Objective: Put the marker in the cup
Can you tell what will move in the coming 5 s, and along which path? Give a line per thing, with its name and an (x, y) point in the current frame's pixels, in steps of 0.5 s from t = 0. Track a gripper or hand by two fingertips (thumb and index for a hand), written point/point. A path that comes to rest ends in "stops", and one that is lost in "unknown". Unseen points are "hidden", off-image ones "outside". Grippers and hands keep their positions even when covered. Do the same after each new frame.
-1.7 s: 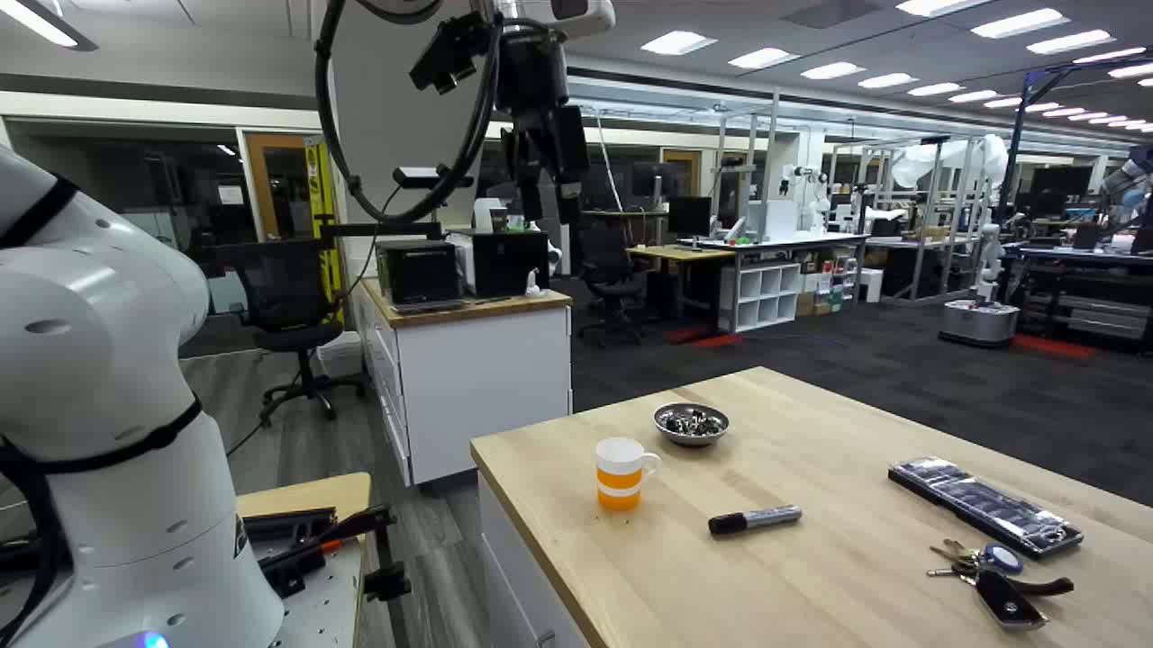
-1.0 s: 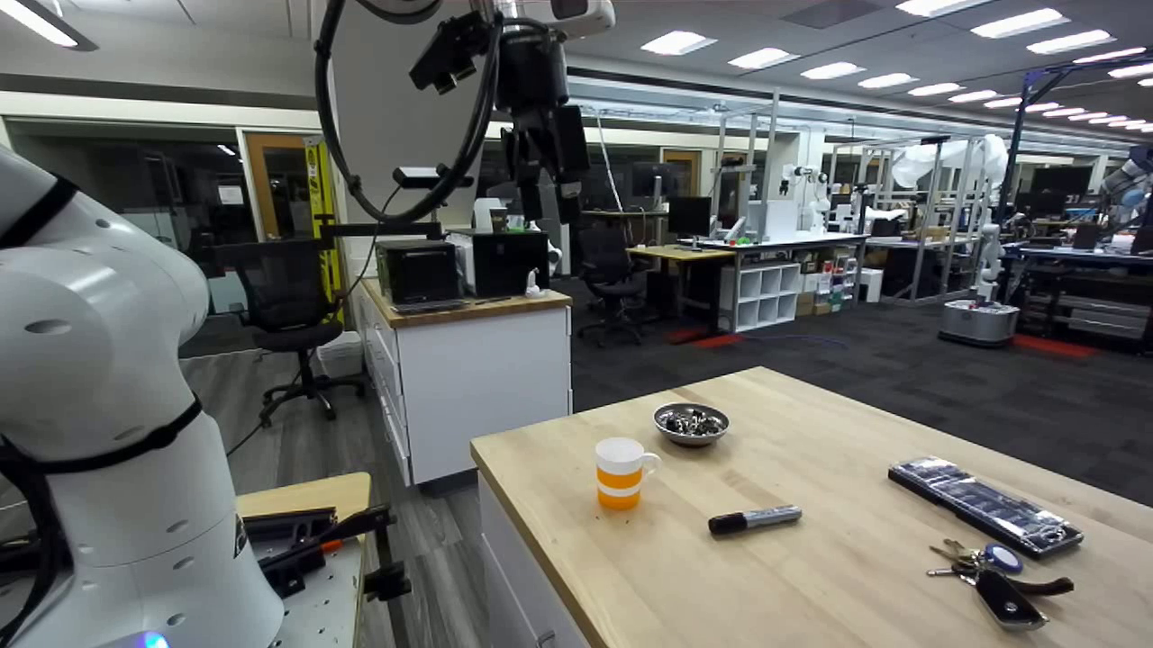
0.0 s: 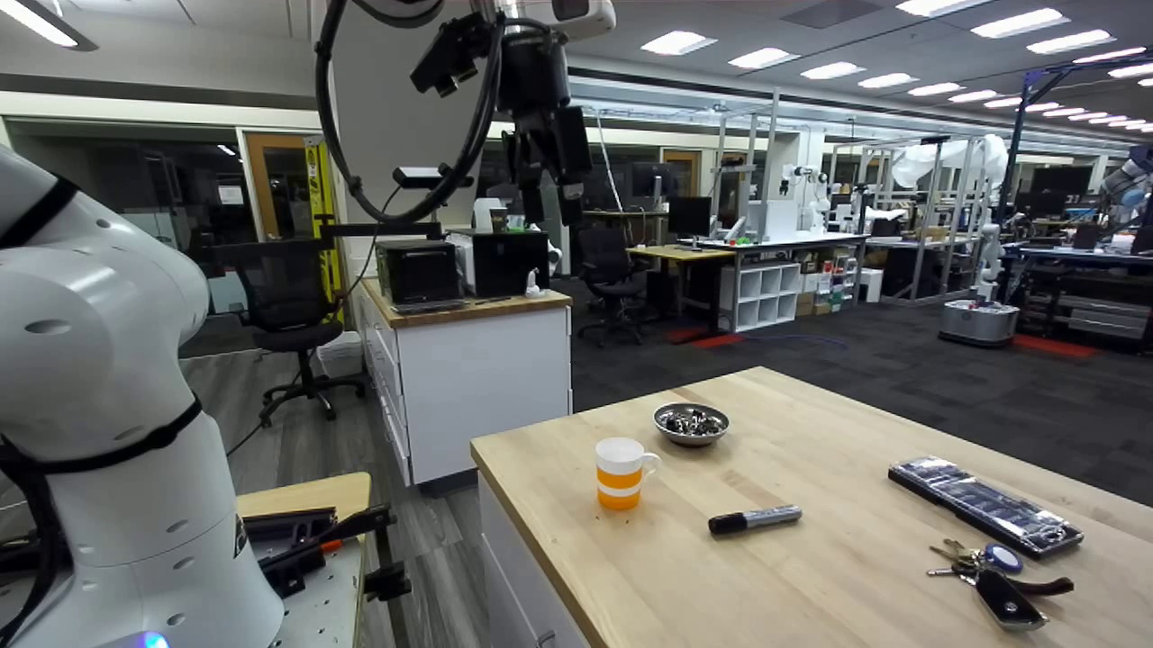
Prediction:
gripper: (572, 225)/(537, 223) (613, 255)/(571, 259) (672, 308)/(621, 310) (713, 378)/(670, 366) (734, 410)/(699, 391) (732, 423)/(702, 399) (733, 428)/(703, 404) (734, 474)/(699, 443) (743, 491)/(703, 458) (757, 506)/(715, 473) (759, 521)/(719, 486)

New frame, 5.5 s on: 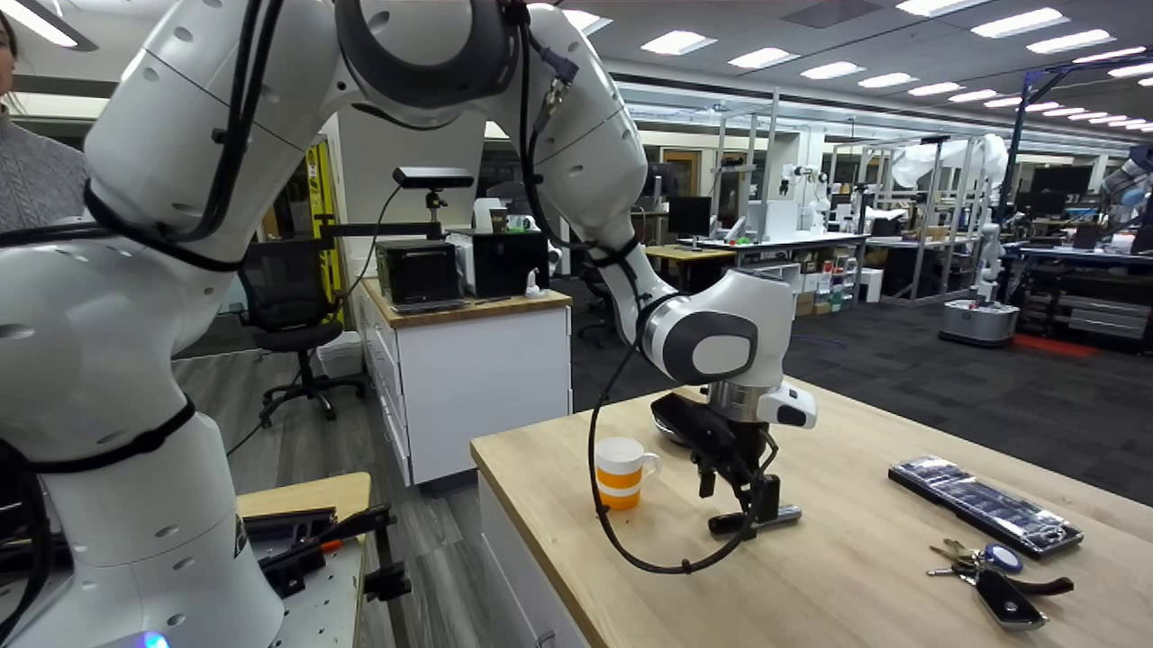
black and grey marker: (755, 520) (755, 520) (755, 520) (754, 508) (753, 495) (753, 461) (735, 441) (694, 426) (653, 411) (612, 397) (625, 400)
gripper: (744, 535)/(706, 497) (741, 538)/(704, 498) (733, 537)/(709, 508) (728, 529)/(719, 517) (732, 513)/(721, 502) (734, 481)/(722, 471) (713, 467)/(698, 458) (684, 444)/(667, 437) (639, 416)/(621, 409) (608, 409)/(590, 402) (635, 415)/(616, 409)

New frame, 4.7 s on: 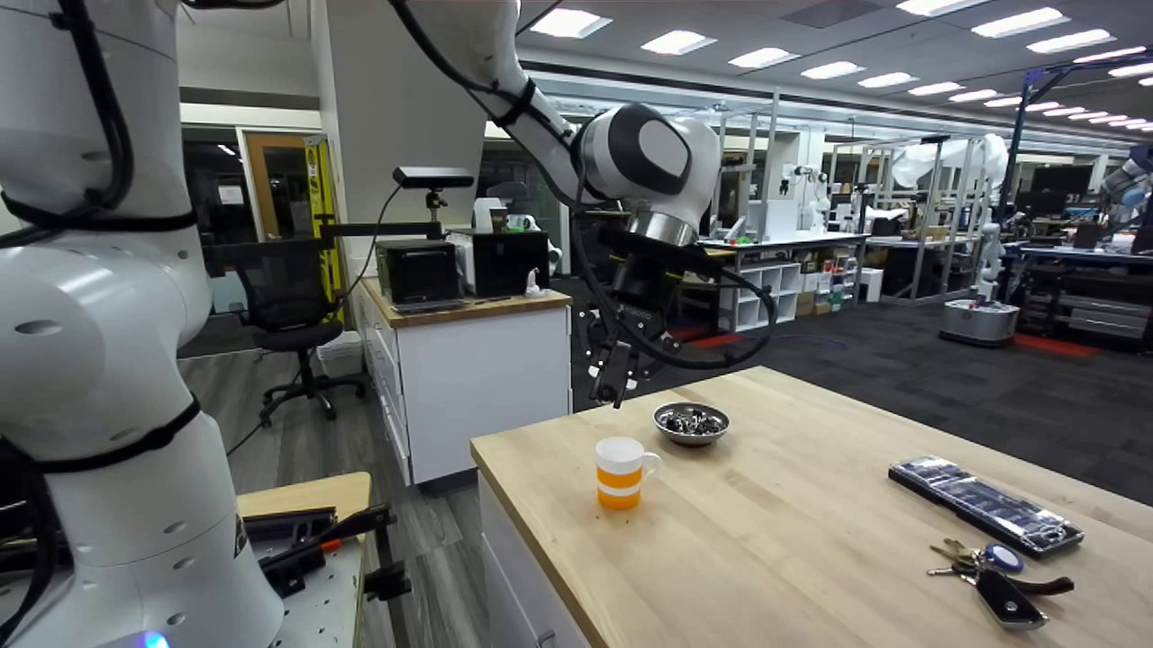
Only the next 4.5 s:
black and grey marker: (605, 392) (634, 404) (652, 416) (648, 416) (641, 419) (630, 431) (623, 437) (625, 442) (625, 454) (625, 457)
operator's hand: outside (13, 166)/(37, 195) (23, 171)/(58, 196) (27, 180)/(61, 205) (29, 189)/(63, 214) (37, 197)/(67, 218) (52, 202)/(77, 220) (55, 205)/(82, 221) (49, 198)/(76, 216) (29, 182)/(71, 201)
gripper: (612, 408)/(594, 401) (645, 421)/(627, 416) (662, 425)/(644, 420) (663, 420)/(645, 414) (651, 427)/(634, 421) (640, 437)/(624, 430) (636, 442)/(621, 435) (640, 447)/(625, 439) (649, 448)/(621, 433) (670, 439)/(619, 413)

